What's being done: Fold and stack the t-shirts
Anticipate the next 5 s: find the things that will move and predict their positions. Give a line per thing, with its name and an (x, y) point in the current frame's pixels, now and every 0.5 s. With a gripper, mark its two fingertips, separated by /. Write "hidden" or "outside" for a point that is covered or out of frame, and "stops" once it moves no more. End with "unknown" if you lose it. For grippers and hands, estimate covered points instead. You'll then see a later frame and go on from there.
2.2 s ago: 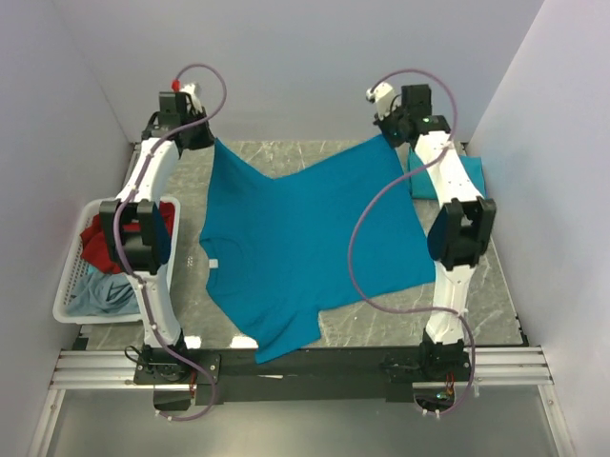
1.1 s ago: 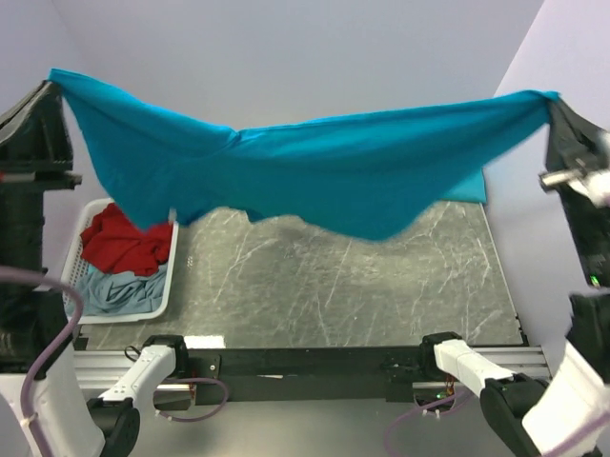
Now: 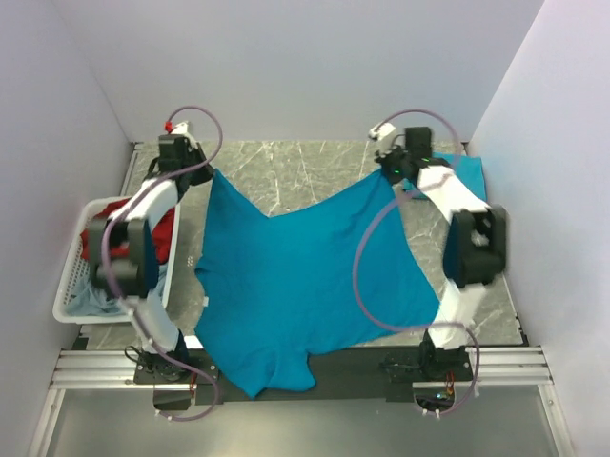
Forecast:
teal t-shirt with white neck tag: (307, 279) (304, 250) (303, 246) (303, 248) (304, 254) (305, 262) (306, 264) stops
robot's left gripper: (215, 170)/(215, 170) (217, 144)/(217, 144) (214, 152)/(214, 152) (211, 173)/(211, 173) (212, 187)/(212, 187) (217, 204)/(217, 204) (215, 215)/(215, 215) (215, 222)/(215, 222) (221, 236)/(221, 236) (228, 255)/(236, 251) (238, 229)/(251, 225)
robot's right gripper: (382, 173)/(382, 173) (375, 161)/(375, 161) (388, 164)/(388, 164) (392, 176)/(392, 176) (397, 180)/(397, 180) (402, 186)/(402, 186) (402, 189)/(402, 189) (403, 203)/(407, 201) (412, 213)/(419, 208) (409, 215)/(415, 210) (402, 220)/(409, 215)

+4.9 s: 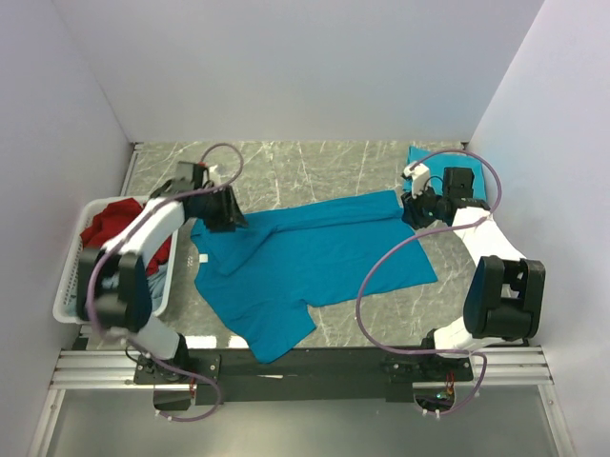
robot's left gripper: (236, 229)/(248, 225) (240, 241)/(250, 239) (248, 244)/(248, 244) (264, 248)/(264, 248) (271, 265)/(283, 268) (255, 240)/(265, 241) (264, 239)/(264, 239) (282, 238)/(282, 238) (278, 246)/(290, 248) (282, 210)/(291, 211) (277, 225)/(285, 226)

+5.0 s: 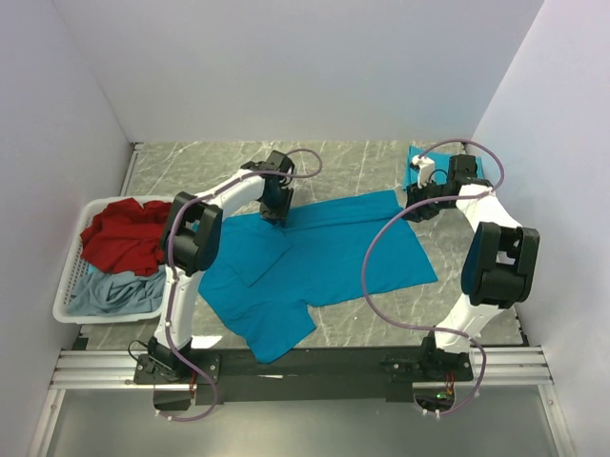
teal t-shirt with white neck tag: (307, 267) (307, 267) (307, 267) (307, 267) (307, 267) (307, 267) (307, 267) (307, 267) (307, 267) (304, 263) (295, 251)
robot's left gripper: (277, 225)/(285, 226) (276, 230)/(281, 231) (277, 231)/(281, 232) (277, 236)/(280, 236) (276, 235)/(281, 236) (275, 235)/(279, 236) (274, 241)/(279, 241) (274, 242)/(284, 244) (237, 220)/(240, 219) (227, 233)/(228, 232) (225, 210)/(228, 208)
robot's right gripper: (403, 217)/(409, 214) (402, 208)/(408, 205) (395, 210)/(401, 208) (397, 210)/(404, 208) (399, 212)/(399, 212) (401, 205)/(401, 205) (403, 216)/(403, 216) (402, 216)/(407, 214) (389, 199)/(389, 199) (387, 196)/(387, 196) (388, 182)/(388, 182)

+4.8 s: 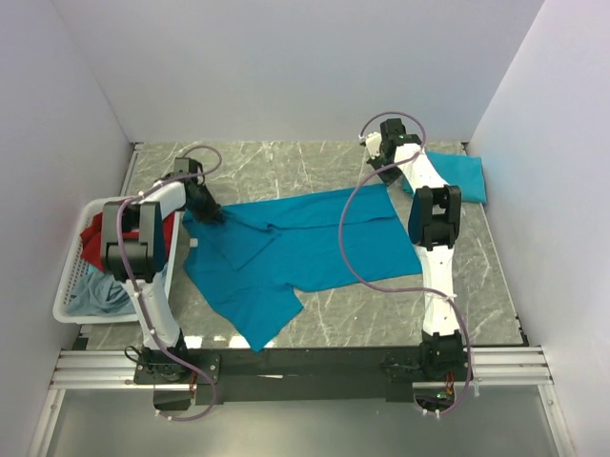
teal t-shirt with white neck tag: (296, 254) (291, 244) (291, 244) (291, 244) (291, 244) (291, 244) (292, 242) (295, 240) (302, 235) stops
robot's left gripper: (222, 221)/(224, 220) (225, 202)/(234, 196) (205, 168)/(230, 168) (250, 215)/(270, 225) (221, 219)/(246, 220) (207, 204)/(224, 196) (203, 194)/(217, 187) (203, 190)/(216, 183) (205, 191)/(216, 186) (207, 192)/(215, 188) (211, 191)/(211, 191)
robot's right gripper: (388, 185)/(388, 185) (385, 177)/(386, 177) (372, 210)/(377, 197) (371, 270)/(373, 256) (380, 184)/(390, 181) (381, 189)/(390, 188) (385, 190)/(386, 190) (393, 184)/(393, 184) (394, 175)/(394, 175) stops

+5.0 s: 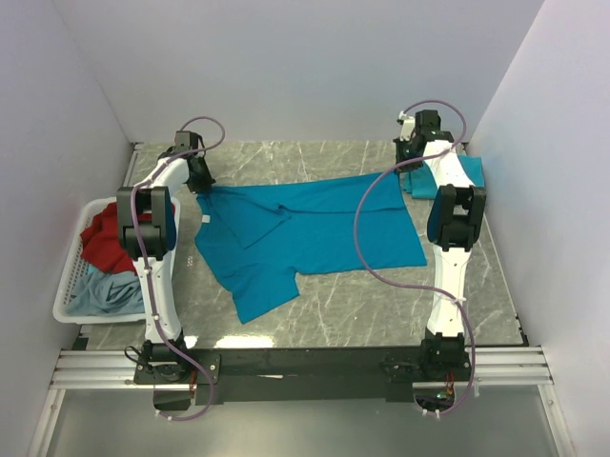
robot's left gripper: (210, 191)/(210, 191) (206, 191)/(206, 191) (205, 188)/(207, 187) (179, 162)/(205, 152) (255, 189)/(275, 208) (270, 293)/(270, 315) (259, 305)/(258, 325) (252, 311)/(252, 311) (257, 300)/(257, 300) (255, 294)/(255, 294) (254, 276)/(254, 276)
robot's right gripper: (396, 172)/(396, 172) (398, 169)/(398, 169) (396, 170)/(396, 170) (388, 161)/(401, 159) (374, 230)/(376, 211) (386, 259)/(388, 241) (391, 261)/(393, 243) (393, 262)/(394, 245) (422, 273)/(422, 257) (422, 262)/(422, 250) (420, 255)/(420, 255)

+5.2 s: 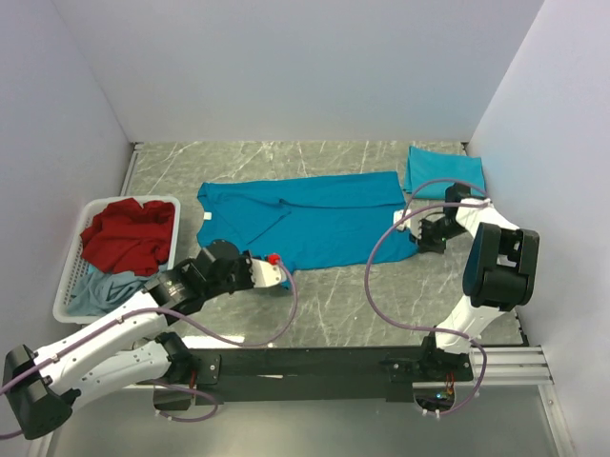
teal t-shirt with white neck tag: (304, 225) (307, 218) (308, 211) (308, 208) (308, 208) (308, 208) (308, 208) (308, 210) (310, 226) (312, 242) (311, 253)
robot's left gripper: (253, 265)/(253, 265) (248, 223)/(248, 223) (246, 195)/(246, 195) (247, 180)/(247, 180) (247, 179)/(247, 179) (247, 178)/(247, 178) (224, 151)/(249, 165) (192, 195)/(222, 188) (190, 229)/(218, 216) (190, 228)/(217, 215) (205, 227)/(232, 218)
robot's right gripper: (419, 251)/(419, 251) (416, 225)/(416, 225) (414, 215)/(414, 215) (413, 211)/(413, 211) (413, 211)/(413, 211) (411, 212)/(411, 212) (406, 204)/(417, 197) (380, 240)/(384, 226) (381, 227)/(381, 227) (363, 293)/(363, 293) (321, 236)/(326, 223)

